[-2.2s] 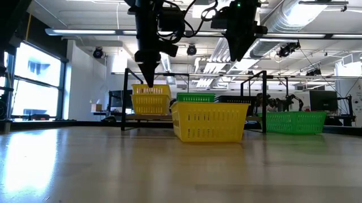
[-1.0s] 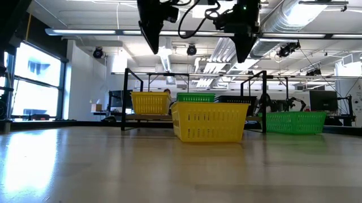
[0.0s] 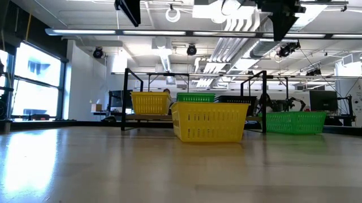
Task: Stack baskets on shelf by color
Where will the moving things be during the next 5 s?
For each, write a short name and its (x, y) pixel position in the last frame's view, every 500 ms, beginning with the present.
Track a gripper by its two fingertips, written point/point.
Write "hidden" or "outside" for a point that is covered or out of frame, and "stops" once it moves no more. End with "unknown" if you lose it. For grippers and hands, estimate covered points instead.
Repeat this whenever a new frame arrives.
green plastic basket: (293, 122) (293, 122) (293, 122) (293, 122) (293, 122) (293, 122) (297, 122) (304, 113) (302, 88) (286, 59) (254, 32)
robot's left gripper: (136, 25)/(138, 24) (134, 21)/(137, 19) (133, 22)/(135, 20) (131, 17)/(132, 15) stops
robot's right gripper: (276, 42)/(279, 41) (293, 58)/(294, 59) (308, 71)/(305, 73) (309, 86)/(302, 87) (309, 102)/(301, 100) (308, 114)/(300, 111) (314, 125)/(307, 122) (315, 118)/(315, 118) (306, 89)/(306, 89) (286, 63)/(286, 63) (249, 30)/(249, 30)

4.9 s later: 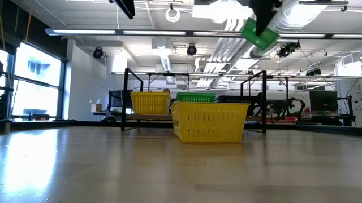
green plastic basket: (260, 34) (227, 25) (209, 47) (201, 68) (198, 78) (199, 83) (200, 85) (200, 88) stops
robot's right gripper: (258, 36)/(258, 36) (224, 23)/(224, 23) (206, 50)/(206, 50) (197, 71)/(197, 71) (198, 83)/(198, 83) (199, 88)/(199, 88) (199, 89)/(199, 89) (198, 86)/(199, 84) (192, 70)/(193, 70) (190, 64)/(194, 66) (183, 60)/(188, 64)

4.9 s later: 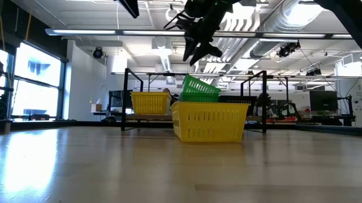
green plastic basket: (200, 88) (200, 88) (199, 98) (199, 101) (198, 102) (197, 102) stops
robot's left gripper: (135, 16)/(137, 15) (135, 16)/(137, 15) (136, 16)/(137, 15) (136, 16)/(137, 15) (136, 16)/(137, 15) (136, 16)/(137, 15) (134, 16)/(135, 16) (134, 12)/(133, 9) outside outside (177, 5)/outside
robot's right gripper: (184, 61)/(189, 64) (182, 73)/(188, 75) (181, 84)/(188, 87) (185, 82)/(191, 85) (177, 86)/(183, 89) (170, 88)/(176, 91) (173, 80)/(179, 83) (186, 67)/(191, 69) (206, 49)/(212, 51) (226, 22)/(230, 25) (241, 16)/(245, 18)

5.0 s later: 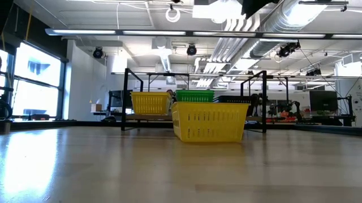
yellow plastic basket: (209, 121) (209, 121) (209, 121) (209, 121) (208, 121) (202, 106) (194, 70) (174, 47) (156, 57) (153, 75) (152, 85)
robot's left gripper: (177, 5)/outside (195, 40)/(197, 33) (211, 64)/(214, 58) (191, 110)/(191, 112) (196, 117)/(197, 119) (184, 126)/(184, 126) (178, 76)/(178, 76) (154, 50)/(154, 50) (144, 57)/(144, 57) (140, 74)/(140, 74) (139, 86)/(139, 86)
robot's right gripper: (241, 16)/(245, 18) (248, 17)/(251, 19) (250, 18)/(253, 20) (252, 18)/(255, 20) (251, 18)/(255, 20) (251, 18)/(255, 20) (251, 18)/(254, 20) (250, 18)/(254, 20) (245, 15)/(249, 18) stops

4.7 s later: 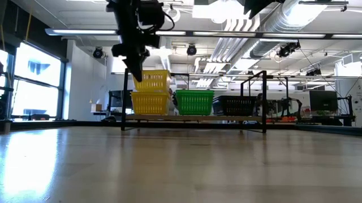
yellow plastic basket: (152, 82) (152, 87) (152, 93) (151, 99) stops
robot's left gripper: (139, 80)/(139, 80) (140, 89)/(140, 89) (140, 89)/(139, 89) (140, 87)/(138, 88) (140, 72)/(138, 73) (127, 54)/(126, 51) (84, 53)/(87, 48) (45, 54)/(52, 49) (12, 48)/(23, 43) outside outside
robot's right gripper: (244, 15)/(249, 18) (244, 15)/(249, 18) (244, 15)/(249, 18) (244, 16)/(249, 18) (243, 18)/(248, 21) (239, 21)/(244, 24) (238, 13)/(242, 17) (240, 4)/(243, 10) (241, 1)/(244, 7) stops

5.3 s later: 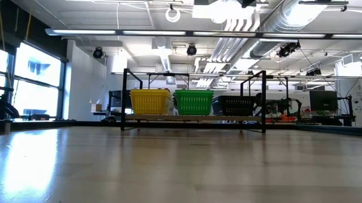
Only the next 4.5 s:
black plastic basket: hidden hidden hidden hidden (63, 100) (103, 90) (143, 80) (171, 70) (181, 65) (185, 65)
robot's left gripper: outside outside outside outside (53, 99)/(54, 99) (111, 98)/(111, 98) (146, 92)/(147, 92) (155, 89)/(155, 89) (163, 82)/(164, 81) (166, 80)/(167, 80)
robot's right gripper: (241, 1)/(243, 6) (241, 1)/(243, 6) outside/(245, 1) outside outside outside outside/(172, 6) (176, 39)/(174, 43) (188, 55)/(187, 59) (194, 65)/(194, 66)

